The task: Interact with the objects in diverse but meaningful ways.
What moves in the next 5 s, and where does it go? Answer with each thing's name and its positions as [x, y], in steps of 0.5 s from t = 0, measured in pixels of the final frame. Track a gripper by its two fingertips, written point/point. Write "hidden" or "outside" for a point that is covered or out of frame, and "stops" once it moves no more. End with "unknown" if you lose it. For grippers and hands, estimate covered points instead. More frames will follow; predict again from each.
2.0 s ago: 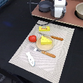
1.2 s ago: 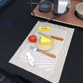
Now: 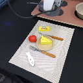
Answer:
gray two-handled pot: [52, 8] [45, 14] [39, 20] [35, 21] [31, 20] [28, 19] [27, 23] [27, 24] [26, 26] [26, 27] [26, 27]
gripper: [49, 10]/[49, 10] [42, 17]/[42, 17] [35, 23]/[35, 23] [30, 26]/[30, 25] [25, 21]/[26, 21] [22, 22]/[23, 21] [21, 26]/[21, 26] [21, 27]/[22, 26] [22, 29]/[22, 29] [20, 31]/[21, 30] [19, 26]/[25, 21]

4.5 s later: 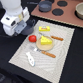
gripper: [20, 31]/[21, 30] [19, 26]/[25, 21] [18, 19]/[26, 13] [18, 23]/[29, 16] [18, 29]/[31, 23] [19, 37]/[32, 32] [21, 45]/[34, 38] [21, 50]/[34, 44] [19, 55]/[31, 49] [20, 57]/[32, 52] [24, 59]/[36, 54]

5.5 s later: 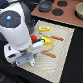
white toy fish: [31, 60] [28, 61] [28, 62] [28, 58] [34, 44] [41, 28] [48, 17] hidden hidden hidden hidden
gripper: [24, 59]/[35, 55] [25, 59]/[29, 58] [26, 60]/[30, 59] [25, 58]/[29, 55] [29, 43]/[33, 40] [36, 29]/[38, 26] [44, 17]/[45, 14] [50, 6]/[49, 3] outside outside outside

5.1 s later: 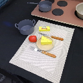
white toy fish: hidden hidden hidden [43, 0] [44, 3] [45, 4] [45, 5] stops
gripper: outside outside outside outside [46, 3]/[45, 1] [47, 4]/[44, 0] outside outside [49, 3]/outside [49, 11]/[53, 5] [50, 18]/[55, 11]

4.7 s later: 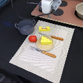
yellow toy butter block: [44, 29] [44, 29] [44, 29] [44, 29] [44, 29] [44, 29] [44, 29] [45, 27] [47, 26] [47, 24] [49, 19]
gripper: [50, 15]/[55, 8] [51, 21]/[55, 14] [50, 25]/[52, 18] [48, 27]/[51, 20] [46, 30]/[49, 23] [46, 31]/[47, 25] [46, 30]/[47, 27] [47, 28]/[48, 25] [49, 26]/[49, 23] [49, 25]/[50, 23] [51, 19]/[52, 16]

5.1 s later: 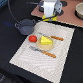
yellow toy butter block: [50, 18] [46, 23] [43, 28] [39, 36] [36, 46] [33, 56] [32, 57] [31, 58] stops
gripper: [51, 18]/[52, 15] [49, 18]/[51, 15] [43, 26]/[46, 23] [37, 38]/[41, 34] [32, 50]/[37, 45] [32, 56]/[36, 52] [30, 60]/[34, 56] [27, 62]/[34, 55] [28, 64]/[38, 54] [33, 56]/[44, 46] [42, 46]/[50, 35]

